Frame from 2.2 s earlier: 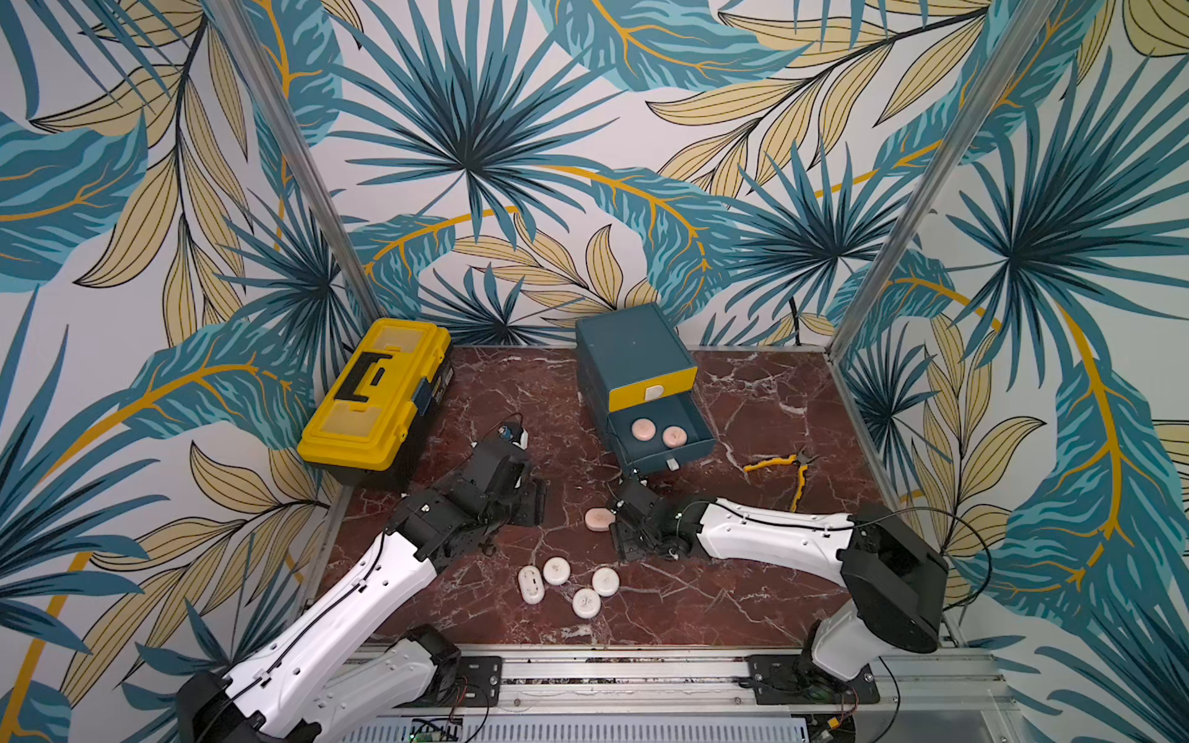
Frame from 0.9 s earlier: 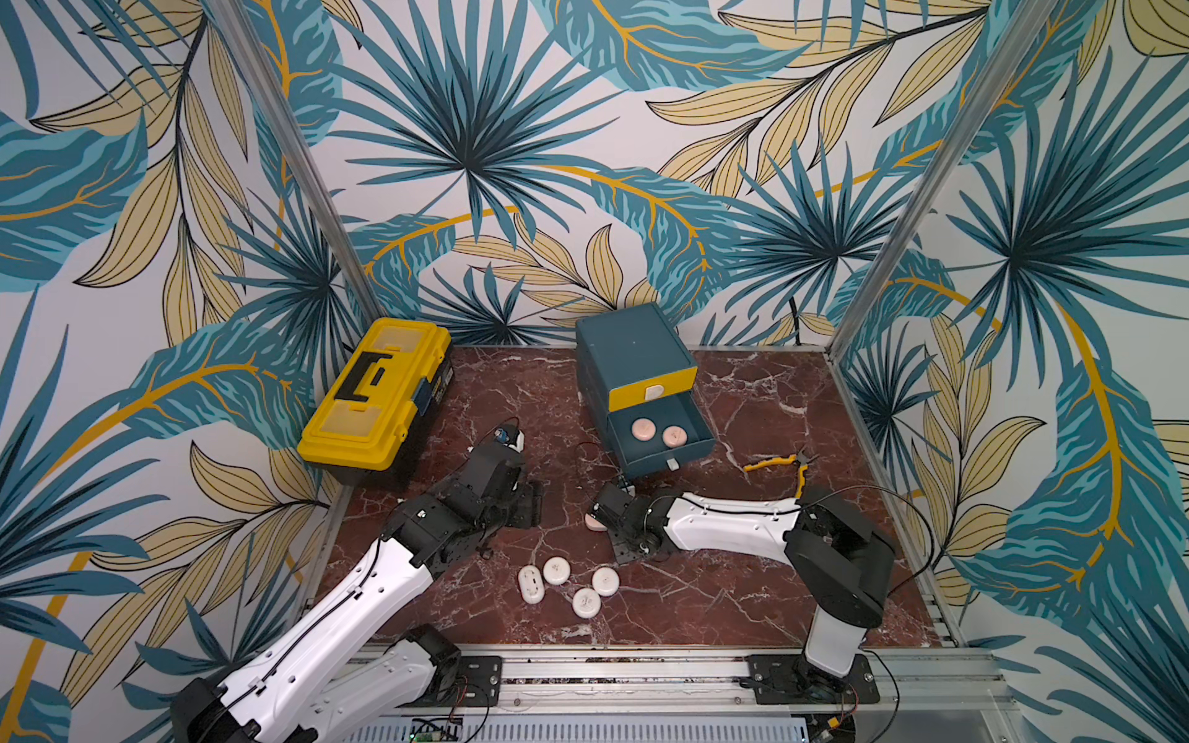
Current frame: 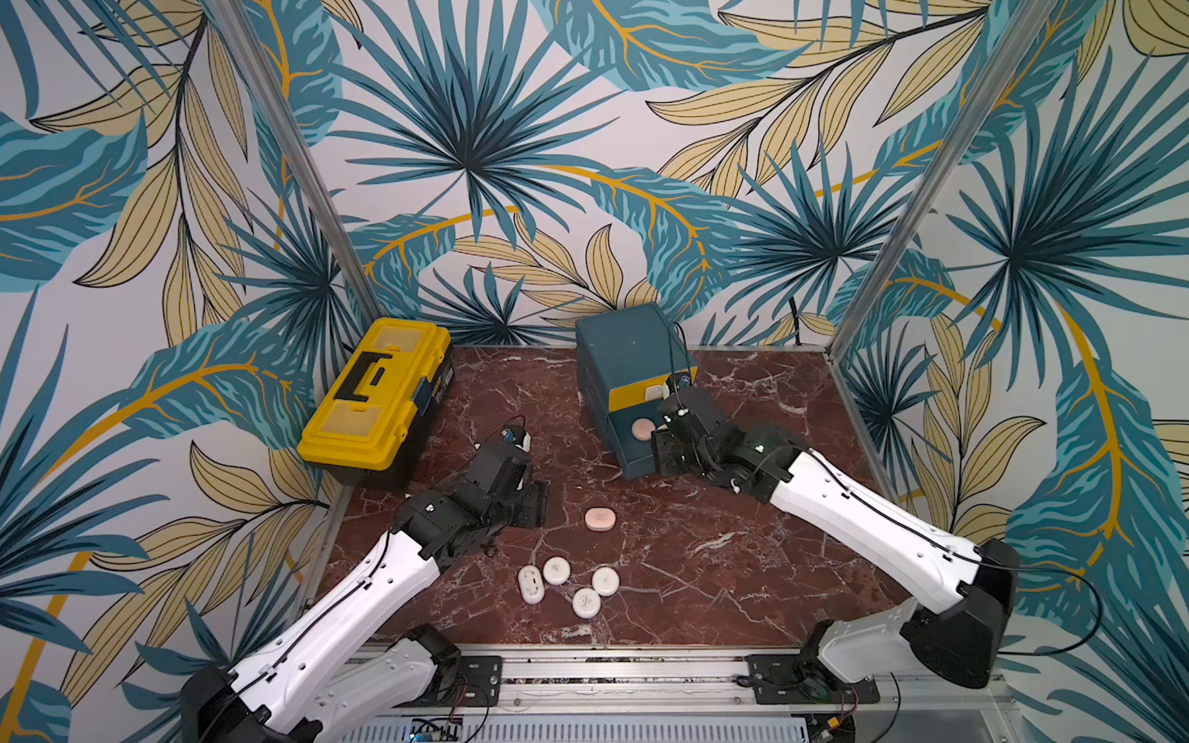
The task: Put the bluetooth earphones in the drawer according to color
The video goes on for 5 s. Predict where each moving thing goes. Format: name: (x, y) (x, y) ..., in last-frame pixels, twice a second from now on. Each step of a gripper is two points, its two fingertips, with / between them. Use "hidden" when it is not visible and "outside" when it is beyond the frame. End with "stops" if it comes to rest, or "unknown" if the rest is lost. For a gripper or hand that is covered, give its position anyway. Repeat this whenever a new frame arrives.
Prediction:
robot's left gripper: (511, 490)/(546, 494) (507, 488)/(543, 492) (509, 489)/(544, 493) (509, 490)/(545, 494) (509, 492)/(544, 496) (549, 523)/(584, 535) (585, 513)/(620, 526) (584, 511)/(619, 525) (585, 518)/(612, 530) (587, 514)/(613, 526) (581, 489)/(610, 503)
robot's right gripper: (654, 444)/(681, 439) (661, 434)/(686, 431) (660, 423)/(683, 421) (656, 421)/(683, 418) (662, 415)/(692, 413) (713, 417)/(747, 420) (731, 434)/(767, 439) (736, 439)/(772, 444) stops

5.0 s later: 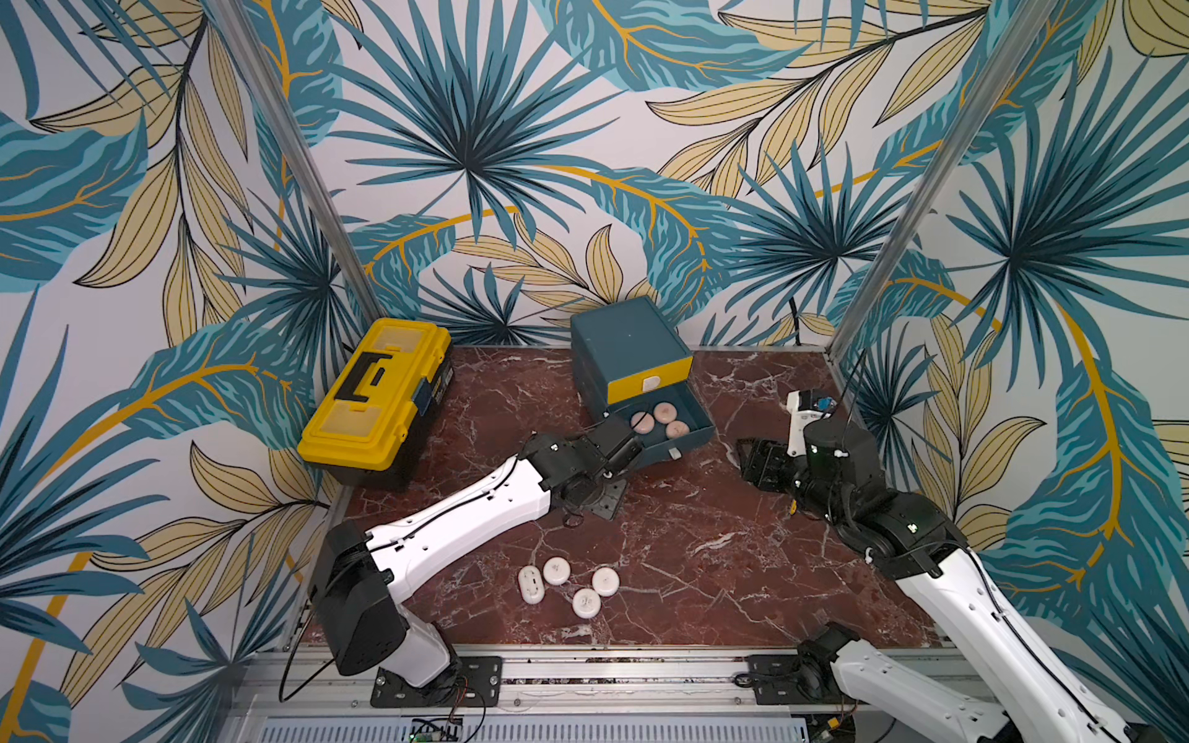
robot's left gripper: (583, 484)/(612, 498) (648, 414)/(676, 427) (656, 412)/(682, 423) (662, 420)/(688, 430) (654, 420)/(679, 431) (632, 415)/(657, 428) (627, 422)/(652, 436) (626, 428)/(652, 443) (624, 424)/(653, 441) (570, 367)/(603, 379) (537, 424)/(571, 434)
robot's right gripper: (738, 442)/(774, 448) (743, 443)/(778, 449) (743, 445)/(779, 450) (743, 445)/(779, 450) (742, 444)/(778, 450) (742, 444)/(778, 450) (741, 444)/(777, 450) (741, 445)/(777, 450) (737, 446)/(772, 451) (701, 464)/(706, 466) (666, 461)/(671, 463)

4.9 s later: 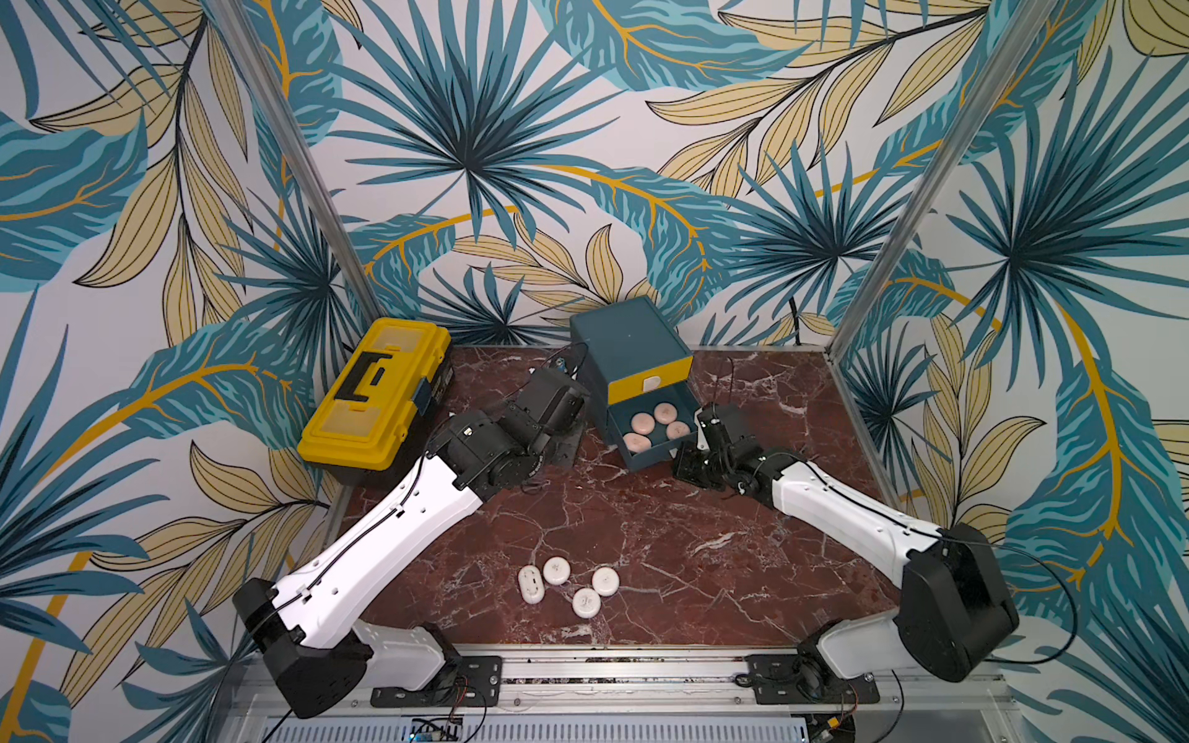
pink earphone case: (637, 442) (629, 408) (618, 397) (618, 396) (619, 396) (620, 399) (609, 406) (599, 413) stops
teal drawer with white tab: (656, 427) (643, 399) (631, 388) (630, 386) (630, 387) (631, 390) (624, 395) (614, 402) stops
teal drawer with white tab: hidden (639, 416) (633, 410) (632, 409) (632, 409) (633, 412) (625, 417) (616, 424) stops
robot's left gripper: (541, 420)/(575, 430) (517, 434)/(554, 441) (518, 439)/(555, 447) (538, 424)/(567, 426) (577, 397)/(595, 387) (577, 396)/(594, 385) (561, 402)/(579, 391) (548, 406)/(570, 396) (538, 389)/(562, 379) (562, 377)/(585, 368) (554, 373)/(577, 364)
robot's right gripper: (671, 464)/(676, 466) (641, 425)/(648, 427) (620, 414)/(631, 417) (690, 339)/(703, 343) (694, 325)/(696, 328) (664, 352)/(665, 354) (664, 351)/(666, 354) (659, 377)/(661, 379) (662, 395)/(666, 398) (655, 369)/(659, 372) (650, 416)/(655, 418)

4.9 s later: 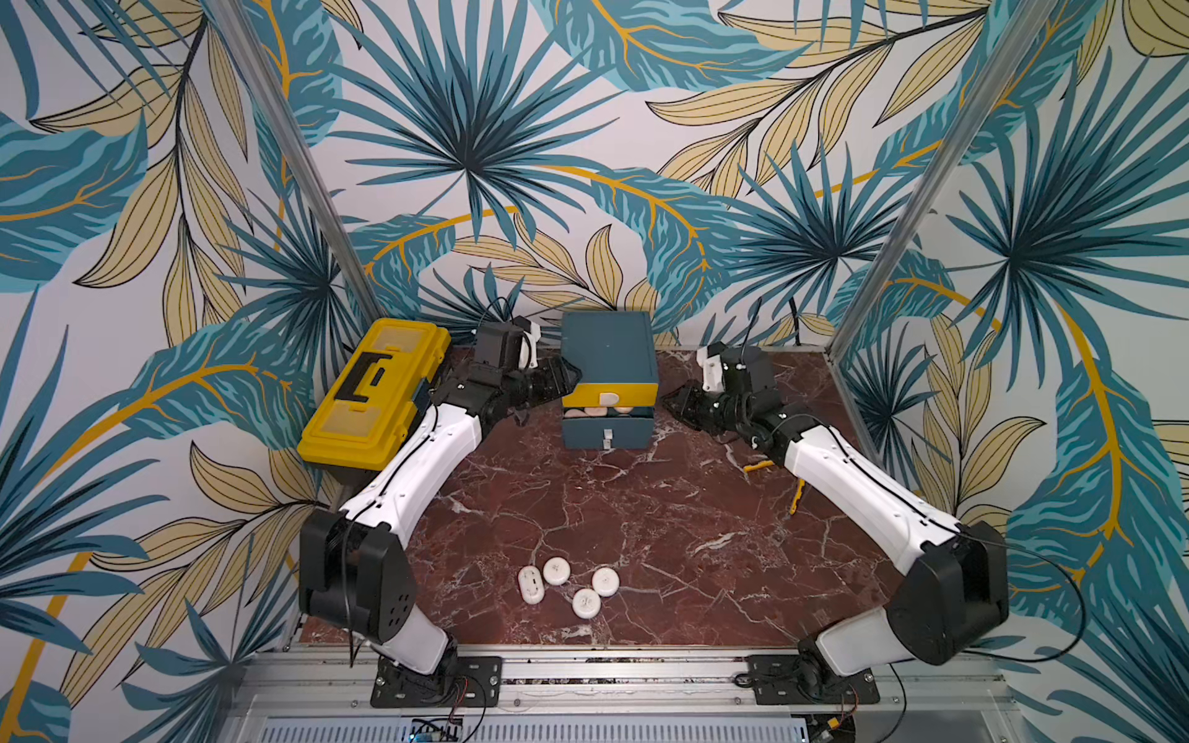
teal and yellow drawer cabinet: (609, 379) (609, 379) (611, 375) (611, 373) (611, 373) (611, 370) (611, 370) (613, 370) (617, 370) (619, 394) (619, 431)
teal drawer with white tab: (609, 403) (609, 403) (612, 398) (613, 396) (613, 396) (613, 390) (613, 390) (614, 390) (617, 390) (619, 416) (619, 455)
teal drawer with white tab: (609, 427) (609, 427) (612, 423) (613, 422) (613, 422) (615, 418) (615, 418) (615, 418) (619, 418) (619, 444) (619, 483)
robot's left gripper: (558, 382)/(581, 373) (520, 390)/(547, 382) (483, 412)/(515, 405) (478, 422)/(511, 415) (482, 426)/(515, 420) (482, 428)/(515, 421) (492, 427)/(524, 420) (528, 379)/(550, 366) (552, 371)/(569, 355) (550, 396)/(570, 381) (543, 425)/(568, 413)
robot's right gripper: (659, 400)/(664, 403) (630, 454)/(636, 456) (623, 432)/(629, 434) (620, 433)/(636, 440) (618, 433)/(619, 434) (610, 405)/(611, 406) (649, 404)/(650, 405) (690, 338)/(691, 339) (649, 347)/(649, 348) (652, 381)/(653, 382) (660, 416)/(663, 418)

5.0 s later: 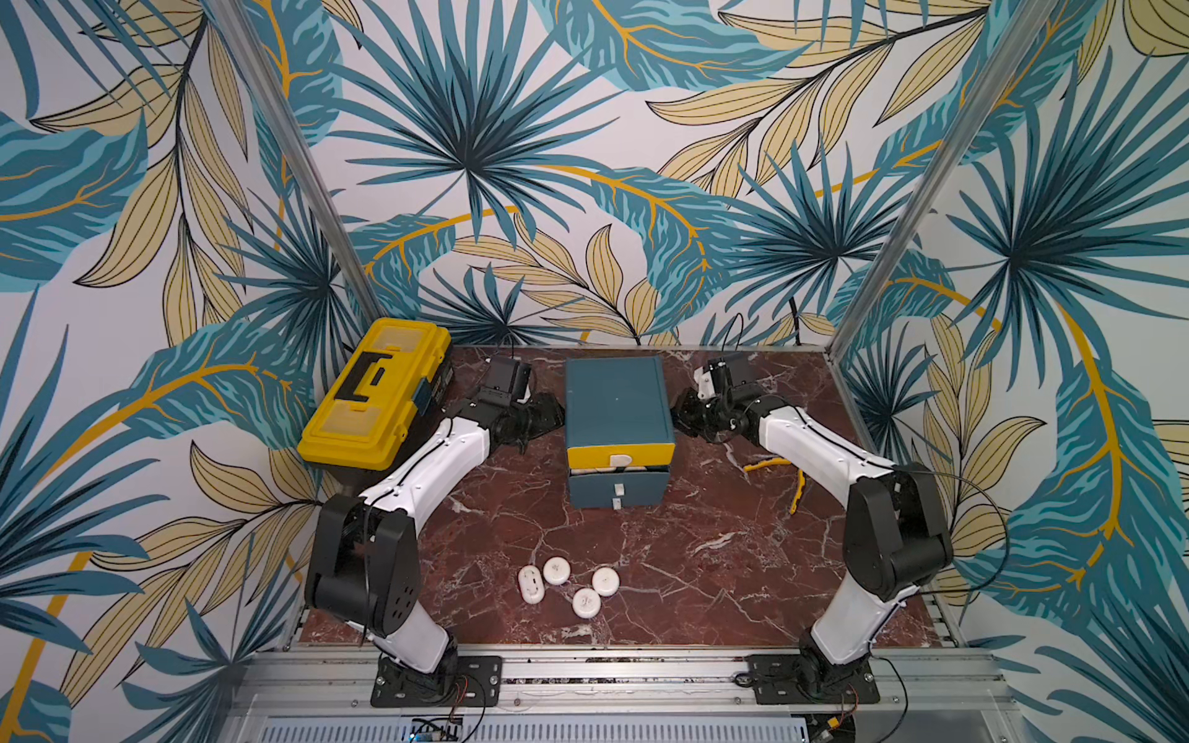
robot's left gripper: (543, 425)/(568, 413) (565, 336)/(583, 334) (629, 404)/(633, 404) (625, 410)/(626, 410) stops
robot's right gripper: (660, 416)/(663, 418) (691, 464)/(692, 465) (664, 524)/(665, 524) (632, 521)/(633, 521) (621, 515)/(622, 515) (630, 495)/(631, 495) (614, 505)/(630, 503) (617, 558)/(636, 562) (600, 538)/(613, 547) (615, 525)/(624, 536) (613, 514)/(618, 524)

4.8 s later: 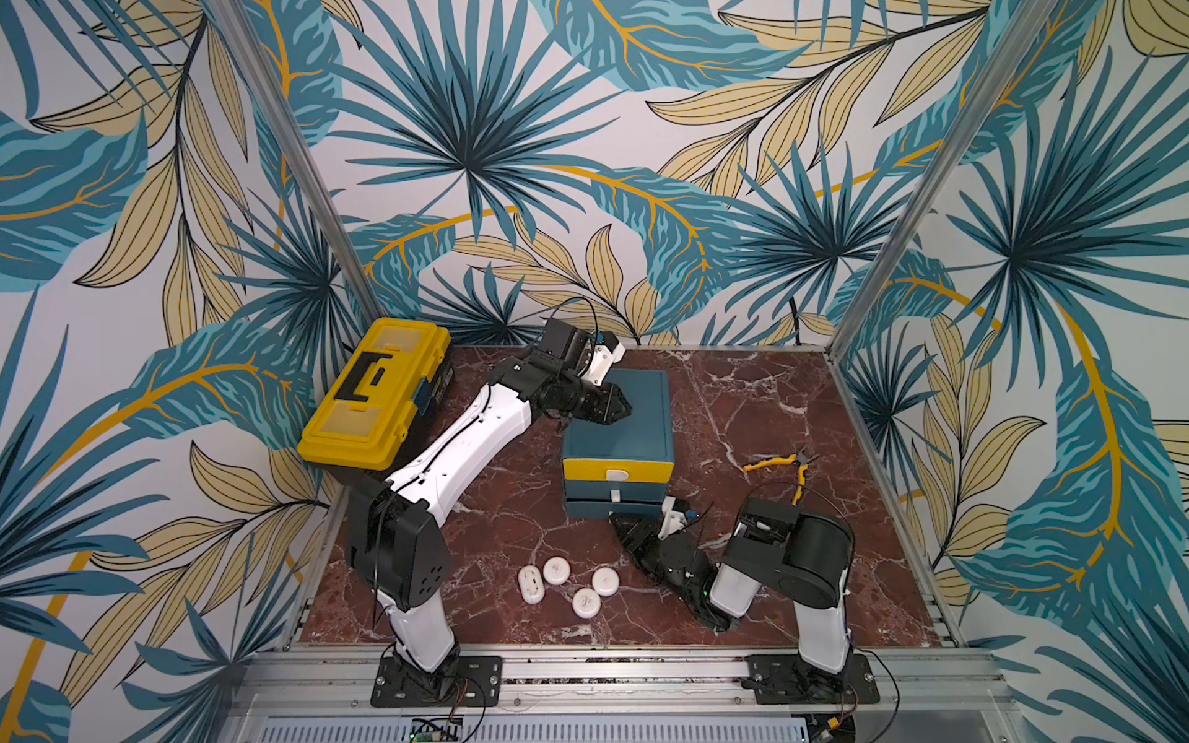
teal drawer with white tab: (617, 494) (613, 490) (607, 487) (606, 487) (604, 487) (600, 502) (598, 515) (607, 519) (624, 519) (644, 522) (652, 525)
robot's right gripper: (612, 516)/(619, 527) (611, 510)/(615, 520) (605, 507)/(608, 517) (602, 507)/(603, 517) (600, 509)/(600, 513) (597, 529)/(598, 531) (594, 547)/(595, 548) (614, 555)/(615, 557) (631, 539)/(632, 540) (664, 547)/(665, 549) (665, 562)/(666, 564)

